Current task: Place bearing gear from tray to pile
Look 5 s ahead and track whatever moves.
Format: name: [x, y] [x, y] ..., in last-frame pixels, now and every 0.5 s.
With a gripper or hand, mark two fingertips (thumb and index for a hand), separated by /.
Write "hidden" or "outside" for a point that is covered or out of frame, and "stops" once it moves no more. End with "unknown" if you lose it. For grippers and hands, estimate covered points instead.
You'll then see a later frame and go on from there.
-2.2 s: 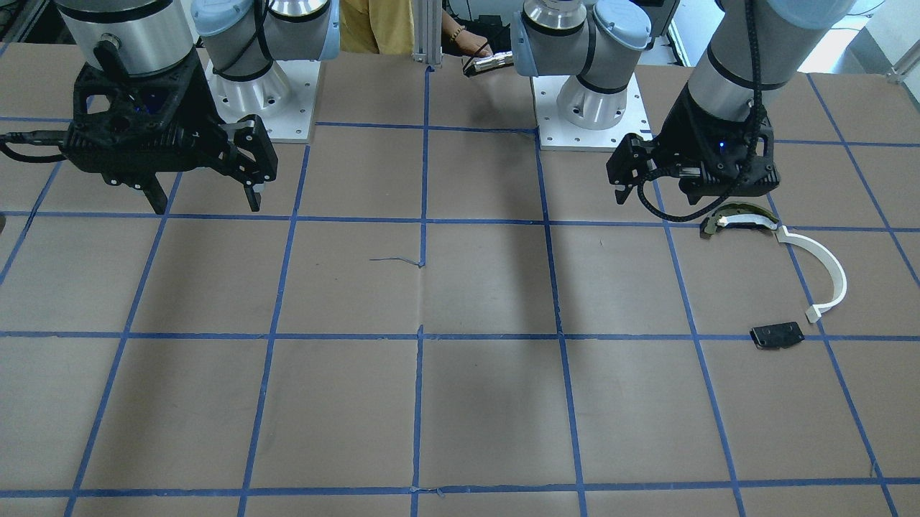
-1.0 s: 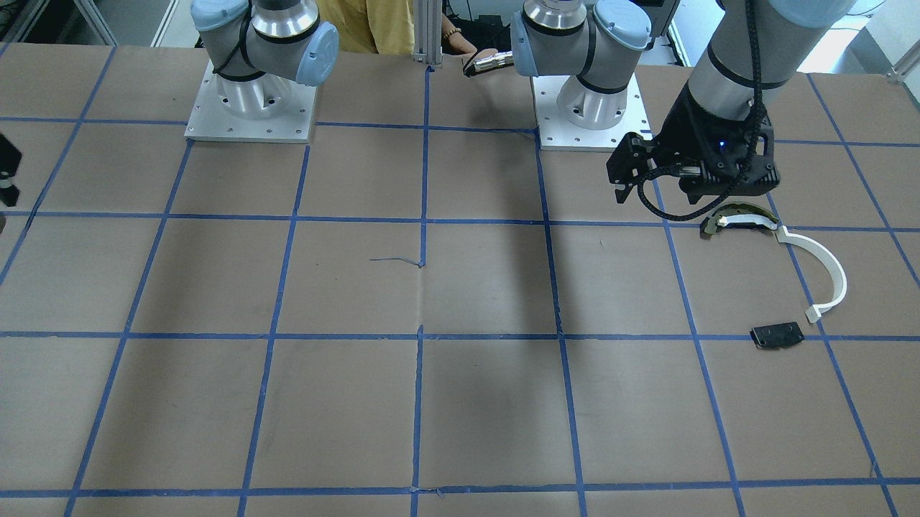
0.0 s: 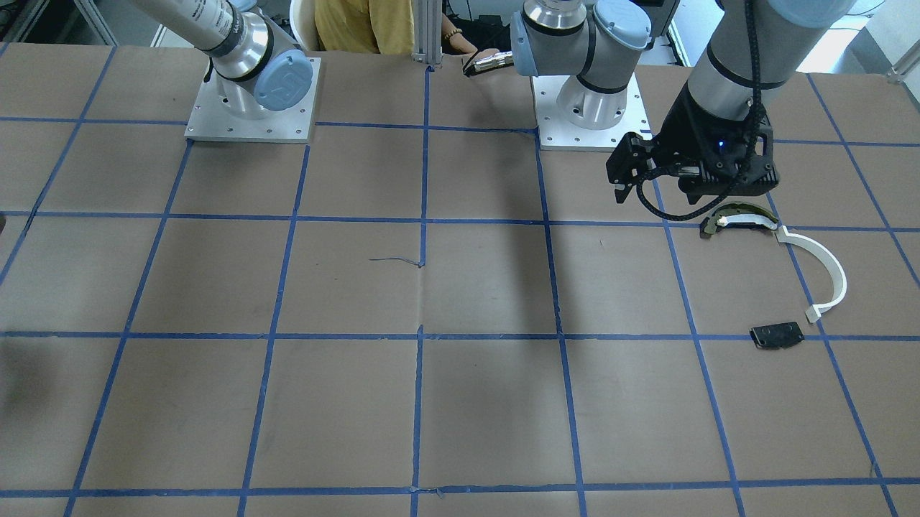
human hand: [460, 32]/[459, 40] [460, 32]/[459, 40] [460, 32]/[459, 40] [462, 33]/[461, 41] [469, 37]/[472, 44] [477, 41]/[483, 46] [477, 45]/[485, 50] [471, 47]/[476, 54] [459, 42]/[462, 50] [452, 40]/[455, 47] [451, 40]/[454, 47]
robot's right gripper: outside outside outside outside outside outside outside outside [55, 293]/[36, 296] [333, 275]/[318, 276] [443, 275]/[430, 274]

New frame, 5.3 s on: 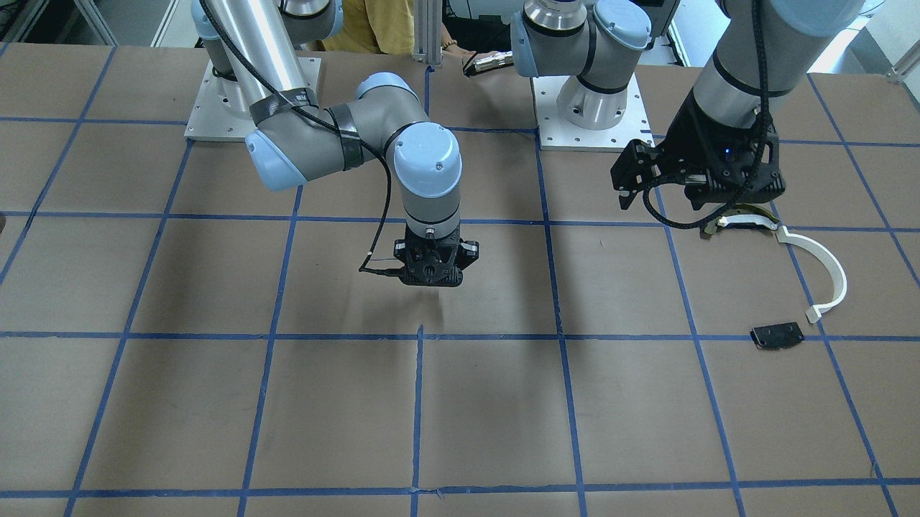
human hand: [450, 40]/[453, 47] [458, 47]/[462, 55] [455, 44]/[459, 52] [451, 40]/[454, 47] [462, 42]/[465, 52] [472, 44]/[476, 56] [476, 37]/[479, 51] [489, 38]/[491, 50] [487, 40]/[488, 51] [472, 40]/[473, 51] [467, 40]/[468, 53]
robot's left gripper: [686, 206]/[622, 206] [644, 236]/[583, 235] [539, 285]/[482, 281] [478, 307]/[427, 301] [471, 306]/[422, 300] [469, 299]/[428, 294] [465, 294]/[433, 290] [464, 294]/[431, 290] [460, 295]/[433, 291] [453, 296]/[441, 295] [507, 302]/[493, 301]
robot's right gripper: [445, 280]/[421, 279] [338, 305]/[275, 308] [119, 288]/[42, 305] outside outside outside outside outside outside outside outside

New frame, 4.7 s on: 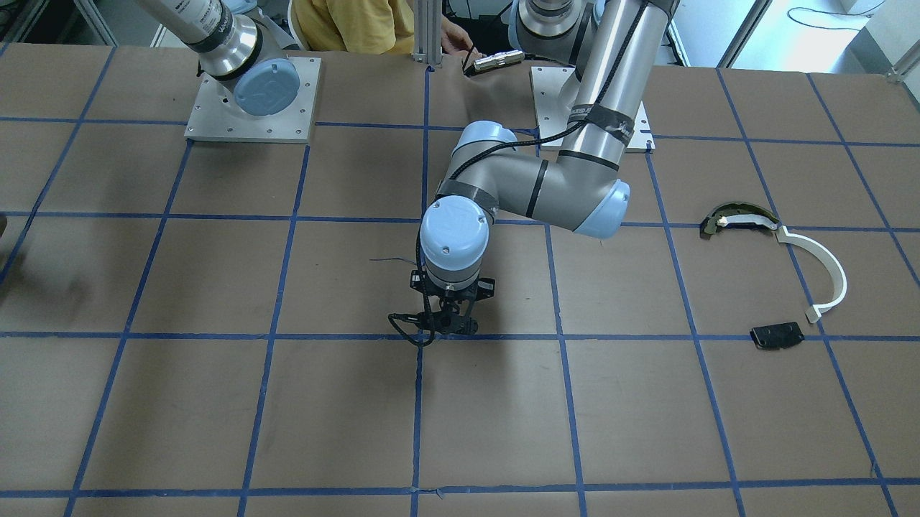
small black bearing gear: hidden hidden [57, 287] [219, 289] [386, 283] [462, 280] [471, 281] [471, 281] [471, 281] [471, 281] hidden
robot's left gripper: [458, 297]/[446, 296] [551, 308]/[538, 307] [710, 301]/[696, 301] [784, 279]/[771, 280] [791, 289]/[780, 289] [783, 292]/[772, 292] [783, 288]/[771, 288] [802, 285]/[760, 285] [793, 322]/[740, 322] [650, 336]/[594, 335] [529, 307]/[477, 305]
robot's right gripper: outside outside [22, 278]/[13, 283] [206, 306]/[197, 309] [398, 282]/[390, 283] [462, 279]/[454, 280] [467, 296]/[426, 297] [356, 287]/[288, 289] [293, 200]/[213, 202] [260, 191]/[178, 196] [245, 202]/[169, 204]

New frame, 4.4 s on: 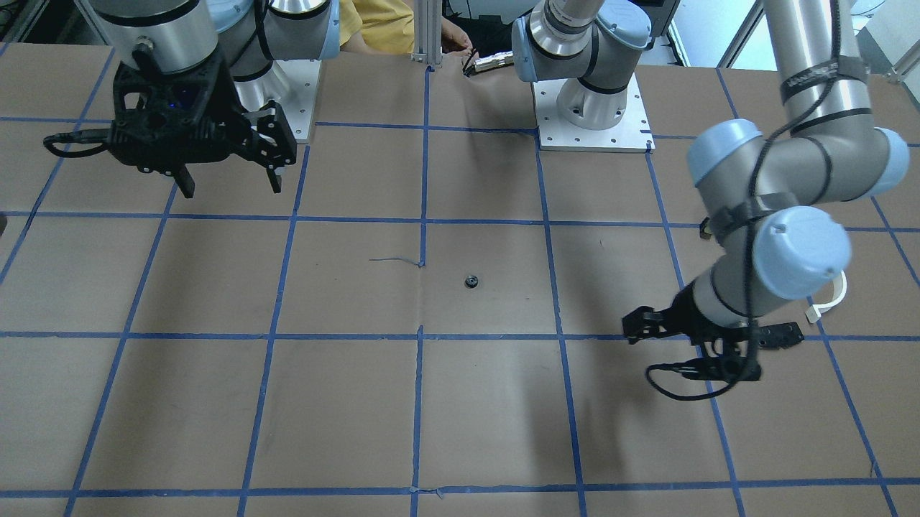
robot's left gripper: [691, 338]/[635, 337] [548, 314]/[495, 313] [508, 290]/[460, 289] [502, 285]/[457, 285] [495, 285]/[462, 285] [494, 285]/[465, 285] [485, 288]/[474, 288] [512, 301]/[500, 301] [641, 321]/[628, 321] [734, 313]/[721, 312] [777, 293]/[766, 292]
robot's right gripper: [276, 187]/[195, 191] [244, 200]/[167, 203] [236, 209]/[160, 209] [237, 213]/[160, 213] stops

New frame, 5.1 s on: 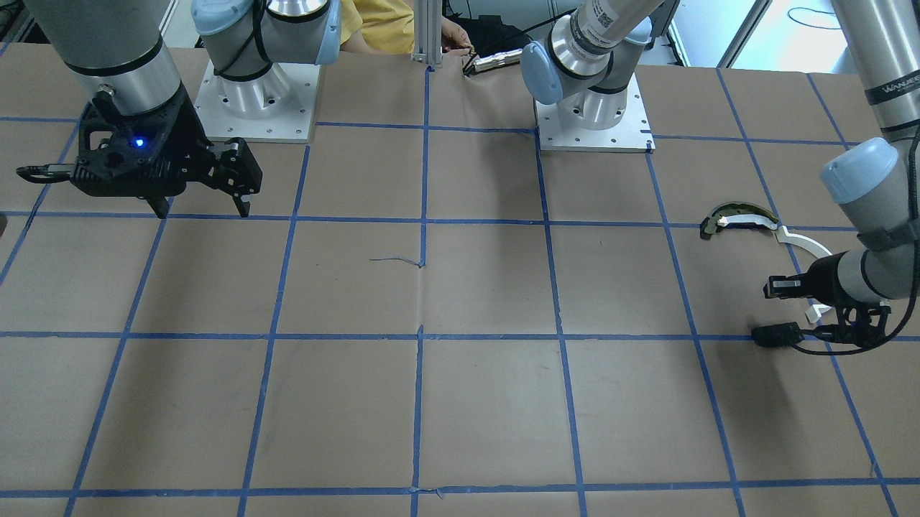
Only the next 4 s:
robot's left gripper: [777, 292]/[766, 291] [767, 292]/[757, 292] [765, 292]/[755, 292] [770, 291]/[751, 290] [783, 290]/[746, 289] [785, 309]/[732, 307] [752, 289]/[688, 286] [682, 231]/[616, 229] [666, 199]/[600, 199]

